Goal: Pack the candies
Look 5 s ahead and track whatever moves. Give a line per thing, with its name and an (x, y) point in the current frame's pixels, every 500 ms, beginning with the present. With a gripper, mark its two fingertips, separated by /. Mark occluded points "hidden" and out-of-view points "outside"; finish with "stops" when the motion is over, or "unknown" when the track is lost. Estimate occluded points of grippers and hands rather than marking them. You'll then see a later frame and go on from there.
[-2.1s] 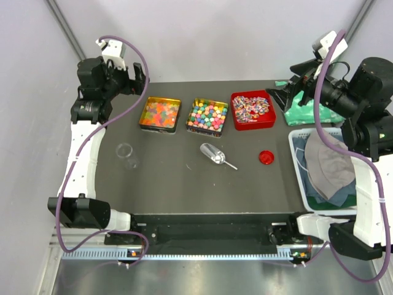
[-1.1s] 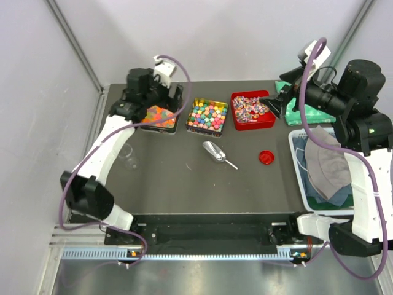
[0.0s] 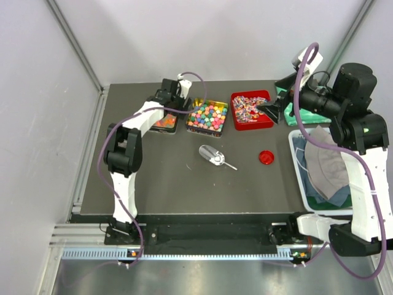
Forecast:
gold tin of orange gummy candies: (160, 114) (159, 110) (158, 106) (158, 99) (155, 95) stops
gold tin of multicolored star candies: (207, 117) (207, 117) (207, 117) (207, 117) (207, 117) (207, 117) (207, 117) (206, 118) (204, 119) (193, 124) (181, 127)
robot's left gripper: (171, 108)/(184, 115) (173, 117)/(180, 120) (174, 115)/(176, 116) (170, 104)/(176, 108) (157, 98)/(168, 104) (158, 102)/(174, 109) (178, 96)/(194, 104) (184, 114)/(193, 118) (182, 123)/(185, 124) (169, 128)/(172, 129) (156, 126)/(166, 130)
robot's right gripper: (258, 104)/(275, 83) (257, 106)/(274, 85) (257, 107)/(273, 87) (257, 108)/(273, 88) (257, 109)/(272, 89) (256, 110)/(272, 90) stops

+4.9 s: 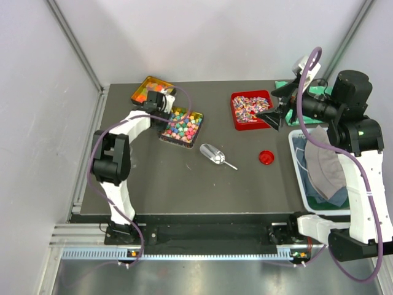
clear plastic jar: (127, 156) (127, 156) (127, 156) (127, 156) (127, 156) (127, 156) (131, 156) (161, 157) (188, 163) (200, 171) (202, 172)
robot's left gripper: (156, 127)/(163, 131) (150, 116)/(163, 122) (121, 139)/(135, 145) (112, 149)/(130, 155) (116, 151)/(134, 157) (118, 150)/(133, 155) (122, 150)/(135, 155) (150, 146)/(159, 155) (188, 151)/(193, 163) (195, 158)/(200, 171) (198, 160)/(202, 173)
robot's right gripper: (257, 112)/(271, 92) (256, 112)/(271, 92) (255, 113)/(268, 94) (255, 113)/(268, 94) (255, 113)/(268, 94) (255, 113)/(268, 94) (255, 113)/(268, 94) (255, 113)/(268, 94) (257, 112)/(273, 93) (259, 125)/(276, 110) (262, 123)/(279, 109)

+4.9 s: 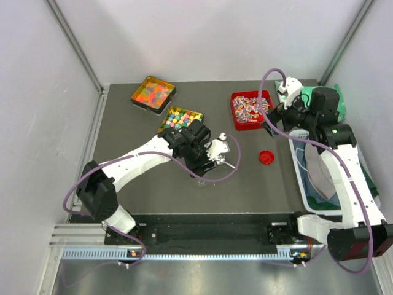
metal scoop: (216, 156) (216, 156) (216, 156) (216, 156) (216, 156) (216, 156) (216, 157) (217, 155) (218, 141) (219, 129) (218, 126)
robot's left gripper: (198, 163)/(202, 176) (200, 160)/(205, 175) (206, 158)/(211, 173) (197, 141)/(205, 159) (169, 151)/(179, 166) (172, 149)/(184, 163) (161, 144)/(175, 154) (157, 142)/(172, 150) (163, 129)/(178, 138) (181, 112)/(192, 119) (192, 108)/(200, 113)
robot's right gripper: (262, 123)/(279, 109) (259, 133)/(275, 120) (256, 135)/(272, 123) (252, 140)/(266, 128) (236, 151)/(245, 140) (230, 163)/(237, 154) (227, 168)/(234, 160) (228, 167)/(228, 166) (232, 158)/(232, 158) (234, 135)/(234, 135) (235, 135)/(235, 135)

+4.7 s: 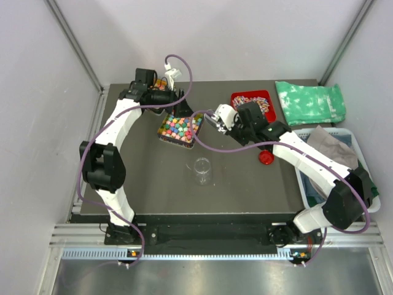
robot's left gripper: (187, 109)/(195, 115) (199, 112)/(207, 117) (202, 115)/(208, 119) (208, 121)/(209, 121) stops
robot's right gripper: (235, 134)/(235, 134) (231, 136)/(231, 136) (229, 135)/(229, 135) (231, 137)/(231, 137) (229, 137)/(232, 129) (227, 135)/(230, 130) (227, 132)/(229, 127) (229, 132)/(231, 127) (228, 132)/(230, 128) stops

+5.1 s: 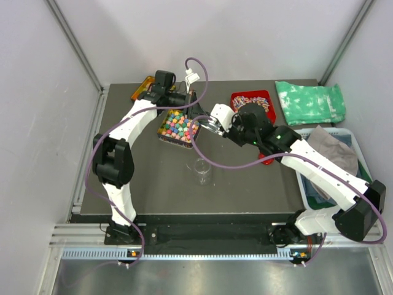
gold tin of multicolored star candies: (181, 127) (181, 127) (181, 127) (181, 127) (181, 127) (181, 127) (181, 127) (181, 127) (180, 127) (185, 129) (197, 128)
robot's left gripper: (211, 120)/(211, 120) (215, 127)/(215, 128) (203, 108)/(207, 111) (172, 110)/(184, 111) (158, 118)/(174, 119) (158, 120)/(169, 121) (162, 117)/(169, 119) (163, 119)/(168, 120) (165, 120)/(168, 121) (169, 120)/(169, 120) (184, 116)/(184, 116)

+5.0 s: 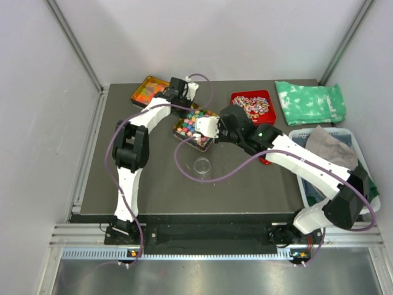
gold tin of multicolored star candies: (197, 127) (204, 123) (205, 119) (204, 116) (204, 117) (204, 119) (204, 120) (204, 122) stops
metal scoop: hidden hidden hidden (230, 109) (230, 111) (231, 113) (231, 116) (230, 119) hidden hidden (235, 122)
robot's left gripper: (184, 116)/(184, 116) (189, 107)/(189, 107) (194, 105)/(194, 105) (194, 102)/(194, 102) (195, 103)/(195, 103) (194, 105)/(194, 105) (194, 106)/(194, 106) (194, 107)/(194, 107) stops
robot's right gripper: (227, 126)/(227, 125) (230, 121)/(230, 121) (233, 112)/(233, 111) (238, 104)/(238, 104) (236, 106)/(236, 105) (235, 108)/(234, 107) (236, 111)/(235, 111) (235, 115)/(235, 114) (233, 115)/(232, 114) (232, 118)/(232, 118) (228, 120)/(227, 120)

